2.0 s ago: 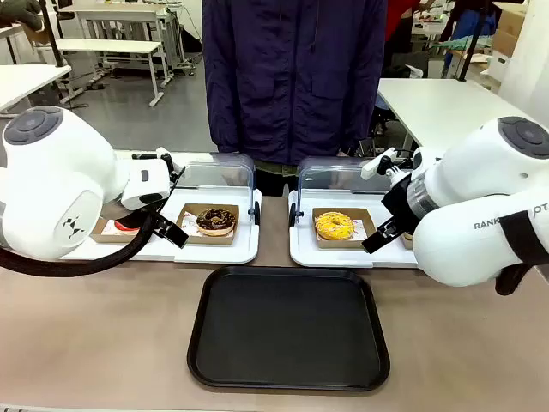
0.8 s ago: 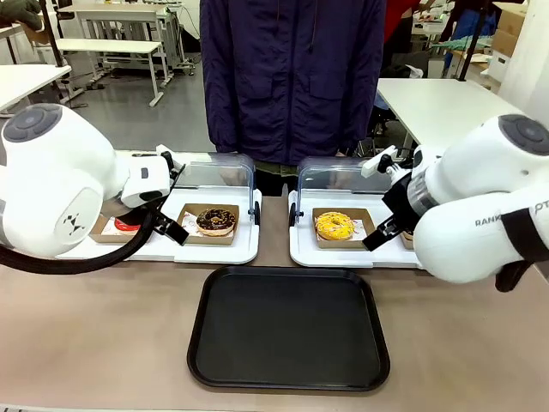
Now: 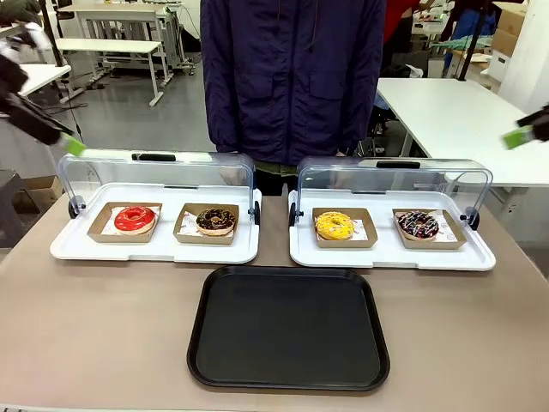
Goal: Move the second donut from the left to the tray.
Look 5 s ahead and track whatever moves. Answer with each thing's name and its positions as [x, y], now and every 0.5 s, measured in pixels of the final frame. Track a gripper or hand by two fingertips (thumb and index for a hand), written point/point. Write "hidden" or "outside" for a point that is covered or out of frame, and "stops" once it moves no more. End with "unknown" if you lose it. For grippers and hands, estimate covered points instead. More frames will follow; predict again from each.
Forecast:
robot's left gripper: [78, 152]/[69, 136] [1, 150]/[11, 131] [4, 154]/[14, 134] [3, 148]/[11, 128] stops
robot's right gripper: [527, 127]/[512, 141] outside outside outside stops

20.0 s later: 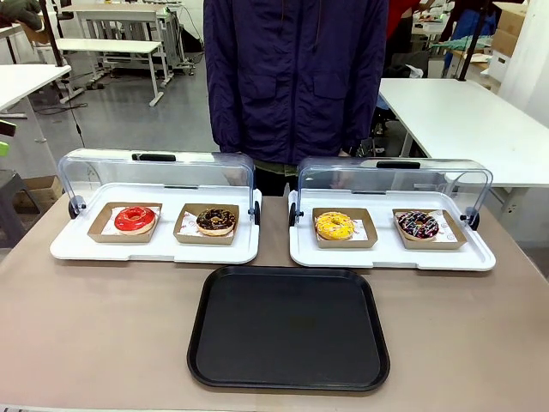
hand on the left: [244, 179]/[238, 186] [244, 179]/[238, 186] [244, 179]/[238, 186] [244, 179]/[238, 186] [244, 179]/[238, 186] [244, 179]/[238, 186] [241, 159]/[240, 172] [229, 130]/[232, 152] [216, 129]/[214, 156] [216, 132]/[214, 159] [215, 134]/[213, 161]
hand on the right: [334, 180]/[337, 189] [334, 180]/[337, 189] [333, 180]/[336, 189] [333, 180]/[337, 189] [333, 180]/[337, 189] [334, 180]/[337, 189] [334, 180]/[337, 189] [332, 180]/[335, 189] [328, 179]/[331, 188] [315, 173]/[318, 183] [310, 172]/[313, 182]

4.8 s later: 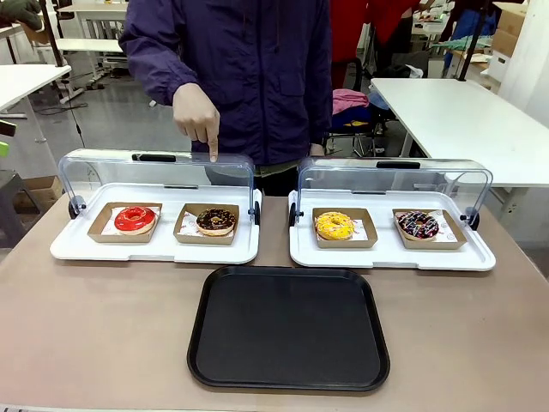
hand on the right: [307, 170]/[311, 180] [314, 174]/[317, 184] [329, 179]/[333, 188] [346, 182]/[350, 191] [343, 180]/[348, 189] stops
robot's left gripper: [3, 150]/[11, 129] [3, 150]/[11, 129] [26, 140]/[36, 118] [115, 170]/[132, 144] [154, 216]/[170, 187] [173, 241]/[185, 211] [175, 240]/[186, 210] [175, 243]/[187, 214] [173, 246]/[184, 220] [178, 248]/[188, 222] [181, 248]/[189, 229]

